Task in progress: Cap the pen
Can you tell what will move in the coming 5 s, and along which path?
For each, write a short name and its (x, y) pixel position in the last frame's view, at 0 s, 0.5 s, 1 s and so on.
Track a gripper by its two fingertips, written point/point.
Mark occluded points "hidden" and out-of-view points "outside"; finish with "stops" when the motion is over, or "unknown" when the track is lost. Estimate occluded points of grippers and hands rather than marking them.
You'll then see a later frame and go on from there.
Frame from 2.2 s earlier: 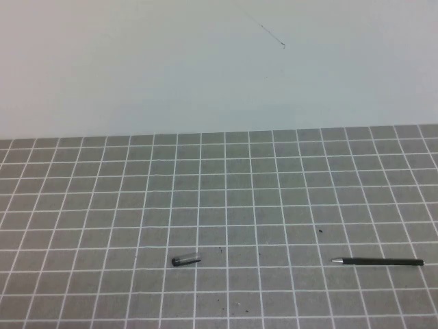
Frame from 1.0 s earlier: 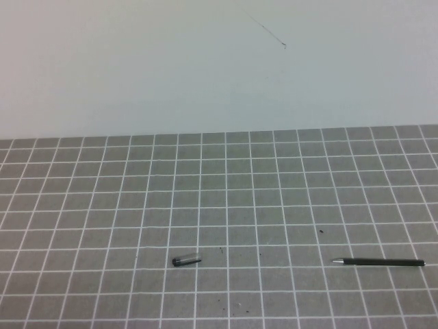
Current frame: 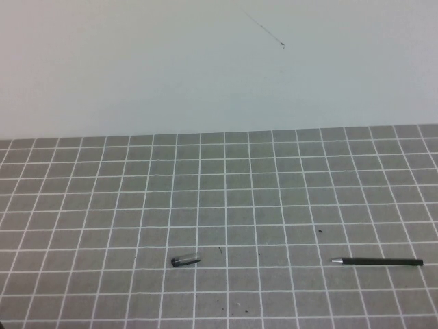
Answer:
left gripper: outside outside outside outside outside outside (78, 237)/(80, 198) (103, 224)/(103, 198) (123, 239)/(132, 212) (157, 265)/(169, 233) (179, 278)/(187, 247)

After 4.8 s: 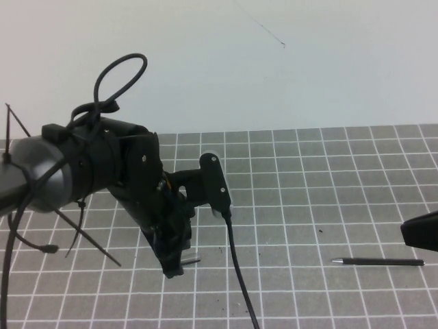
clear and black pen cap: (186, 260) (186, 260) (186, 261) (187, 261) (189, 247) (191, 257) (193, 266) (194, 271) (193, 285) (199, 287) (201, 288)
left gripper: (174, 275)/(183, 243) (184, 282)/(189, 251) (185, 287)/(189, 255) (187, 285)/(189, 257) (189, 272)/(189, 245) (188, 278)/(190, 255) (188, 283)/(192, 263) (188, 287)/(193, 268) (190, 295)/(193, 281) (196, 297)/(199, 283) (198, 298)/(200, 284)
right gripper: (405, 241)/(402, 228) (403, 239)/(400, 226) (403, 241)/(399, 227) (404, 242)/(400, 229) (414, 234)/(411, 221) (419, 234)/(416, 220) (415, 230)/(418, 207) (407, 242)/(398, 210) (409, 274)/(367, 249) (400, 288)/(372, 269) (407, 299)/(386, 265)

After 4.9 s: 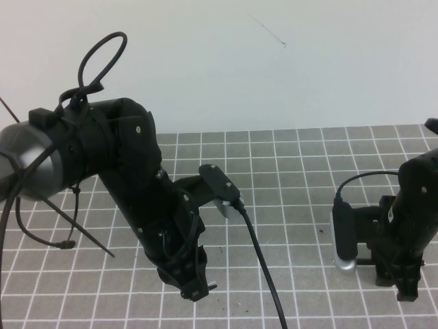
black pen: (378, 261) (383, 269) (393, 223) (383, 197) (348, 194) (329, 196) (316, 196) stops
clear and black pen cap: (201, 288) (201, 288) (205, 287) (201, 262) (218, 255) (231, 256) (240, 257) (249, 256) (252, 255) (255, 250) (260, 243)
left gripper: (198, 297)/(200, 284) (199, 298)/(201, 284) (202, 297)/(205, 283) (196, 276)/(199, 259) (213, 268)/(216, 253) (227, 268)/(229, 253) (236, 269)/(237, 253) (246, 269)/(246, 253) (249, 268)/(249, 252) (252, 263)/(252, 247) (257, 256)/(258, 241)
right gripper: (407, 299)/(385, 264) (405, 299)/(386, 268) (421, 266)/(401, 225) (393, 211)/(381, 190) (348, 200)/(340, 185) (324, 203)/(317, 189) (311, 205)/(303, 191) (307, 204)/(300, 190) stops

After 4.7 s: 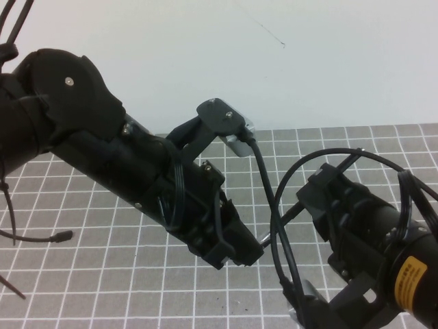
black pen: (313, 194) (312, 195) (310, 195) (312, 192) (317, 182) (359, 174) (386, 245) (345, 296) (345, 298) stops
clear and black pen cap: (257, 246) (262, 241) (266, 236) (269, 229) (272, 221) (313, 179) (378, 202) (334, 266) (333, 269) (332, 272) (332, 272)
left gripper: (255, 260)/(255, 244) (259, 254)/(260, 238) (264, 248)/(265, 232) (261, 253)/(258, 230) (248, 276)/(234, 233) (231, 271)/(220, 225) (236, 259)/(223, 215) (239, 267)/(226, 221) (204, 273)/(198, 241) (170, 278)/(170, 261) (159, 298)/(161, 283)
right gripper: (307, 204)/(300, 191) (307, 204)/(299, 190) (306, 203)/(299, 189) (307, 200)/(300, 186) (311, 192)/(304, 178) (363, 182)/(361, 166) (381, 249)/(391, 247) (339, 297)/(353, 293) outside outside outside

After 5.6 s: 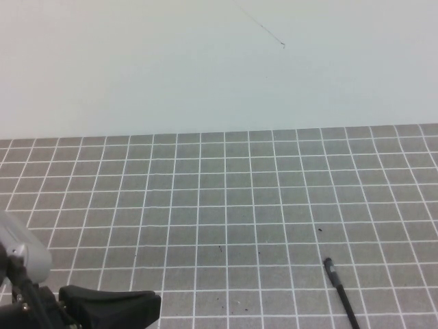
left gripper: (157, 313)/(159, 297) (86, 309)/(88, 293) (27, 310)/(29, 295) (17, 325)/(15, 319) (15, 328)/(12, 324) stops

